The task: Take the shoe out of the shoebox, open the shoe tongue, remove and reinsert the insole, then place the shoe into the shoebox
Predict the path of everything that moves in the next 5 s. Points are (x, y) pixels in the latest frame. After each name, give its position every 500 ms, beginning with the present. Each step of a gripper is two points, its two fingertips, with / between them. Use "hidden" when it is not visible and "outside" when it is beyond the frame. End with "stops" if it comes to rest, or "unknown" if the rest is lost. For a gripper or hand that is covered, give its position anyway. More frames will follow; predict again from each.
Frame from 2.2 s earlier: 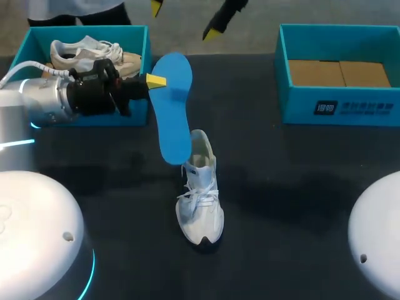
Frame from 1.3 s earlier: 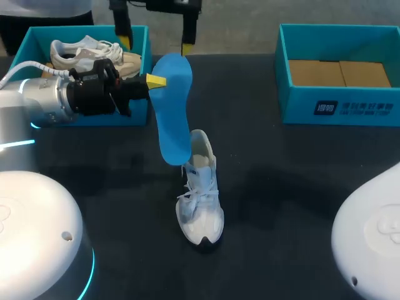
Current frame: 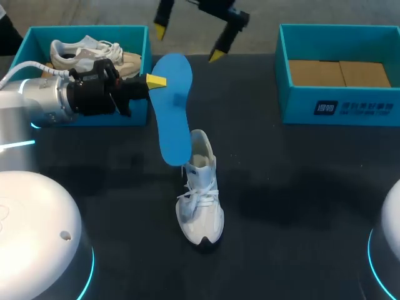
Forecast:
blue and black insole: (172, 106) (172, 106) (172, 106) (172, 106) (172, 106) (171, 102) (167, 86) (161, 69) (160, 60) (161, 54) (161, 52)
robot's left gripper: (166, 83)/(166, 82) (166, 83)/(165, 82) (166, 83)/(165, 82) (166, 83)/(165, 82) (166, 83)/(165, 82) (166, 83)/(165, 82) (159, 58)/(159, 56) (152, 58)/(151, 58) (154, 53)/(153, 55) (156, 54)/(156, 56) (155, 50)/(155, 52)
robot's right gripper: (163, 40)/(207, 58) (180, 39)/(219, 63) (198, 41)/(228, 70) (209, 42)/(228, 74) (214, 49)/(224, 81) (217, 51)/(220, 83) stops

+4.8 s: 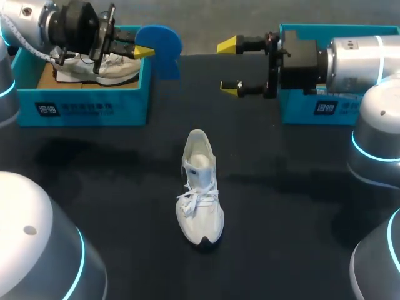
blue and black insole: (160, 49) (164, 56) (167, 63) (171, 68) (179, 70) (182, 69) (184, 67) (185, 67) stops
robot's left gripper: (155, 47)/(154, 49) (164, 58)/(164, 60) (161, 61)/(161, 63) (162, 67)/(162, 69) (172, 72)/(172, 74) (180, 70)/(180, 72) (181, 70)/(181, 71) (179, 71)/(179, 72) (181, 70)/(181, 72) stops
robot's right gripper: (217, 51)/(221, 83) (217, 51)/(221, 83) (217, 51)/(221, 83) (217, 50)/(220, 83) (216, 51)/(220, 84) (201, 56)/(208, 87) (192, 59)/(198, 82) (194, 64)/(198, 78) (193, 68)/(196, 79) (192, 69)/(194, 78) (193, 71)/(194, 76)

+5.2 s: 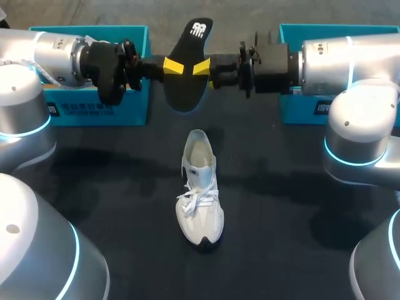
blue and black insole: (188, 66) (188, 67) (188, 69) (190, 71) (191, 74) (193, 77) (192, 77) (192, 78) (193, 81) (191, 86) (190, 91)
robot's left gripper: (182, 70)/(183, 72) (183, 71)/(183, 73) (183, 73)/(183, 74) (179, 65)/(180, 83) (156, 71)/(151, 97) (133, 86)/(124, 111) (127, 84)/(116, 108) (129, 87)/(117, 109) (135, 94)/(121, 116) (138, 101)/(124, 123) (149, 111)/(135, 131)
robot's right gripper: (193, 71)/(195, 77) (192, 73)/(194, 78) (192, 76)/(192, 78) (193, 76)/(193, 77) (198, 82)/(198, 83) (198, 90)/(198, 90) (197, 90)/(198, 90) (199, 91)/(200, 92) (195, 96)/(196, 97) (193, 104)/(193, 104) (192, 109)/(193, 109)

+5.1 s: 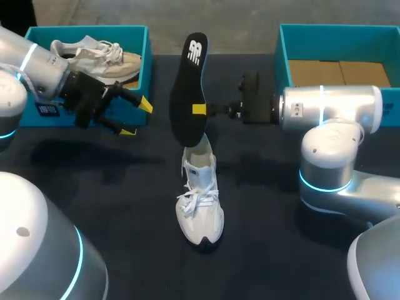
blue and black insole: (189, 92) (192, 94) (193, 94) (193, 95) (193, 96) (193, 97) (193, 101) (193, 104) (196, 107) (192, 105) (193, 105)
robot's left gripper: (150, 111)/(136, 131) (158, 110)/(144, 130) (159, 112)/(144, 131) (162, 112)/(148, 132) (163, 113)/(148, 133) (163, 113)/(148, 133) (163, 113)/(149, 133) (169, 121)/(155, 140) stops
robot's right gripper: (193, 109)/(193, 109) (196, 111)/(197, 111) (197, 112)/(198, 112) (198, 114)/(198, 113) (197, 115)/(198, 115) (198, 119)/(199, 119) (199, 123)/(199, 122) (199, 126)/(199, 125) (201, 127)/(201, 126) (197, 125)/(197, 124) (198, 123)/(199, 123)

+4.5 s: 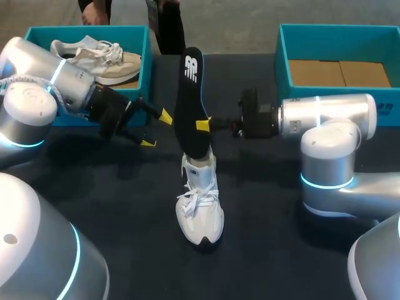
blue and black insole: (192, 105) (193, 105) (194, 105) (194, 108) (195, 113) (196, 112) (198, 112) (198, 116) (198, 121) (198, 126) (198, 131)
robot's right gripper: (197, 125)/(197, 124) (198, 123)/(199, 123) (198, 123)/(198, 122) (198, 127)/(199, 127) (198, 131)/(198, 131) (200, 131)/(200, 130) (201, 130)/(201, 130) (201, 135)/(201, 134) (201, 140)/(202, 140) (202, 146)/(202, 146) (202, 151)/(202, 151)

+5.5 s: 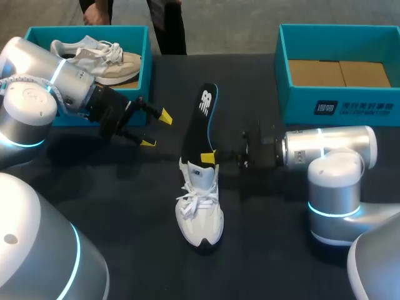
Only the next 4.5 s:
blue and black insole: (199, 137) (196, 139) (195, 138) (194, 137) (195, 136) (196, 136) (196, 136) (195, 136) (195, 141) (196, 149)
robot's right gripper: (202, 158)/(202, 158) (200, 162)/(200, 162) (199, 161)/(200, 161) (199, 158)/(199, 158) (200, 156)/(201, 154) (199, 150)/(200, 148) (195, 141)/(197, 139) (194, 140)/(195, 140) (195, 145)/(195, 145) (196, 154)/(196, 154)

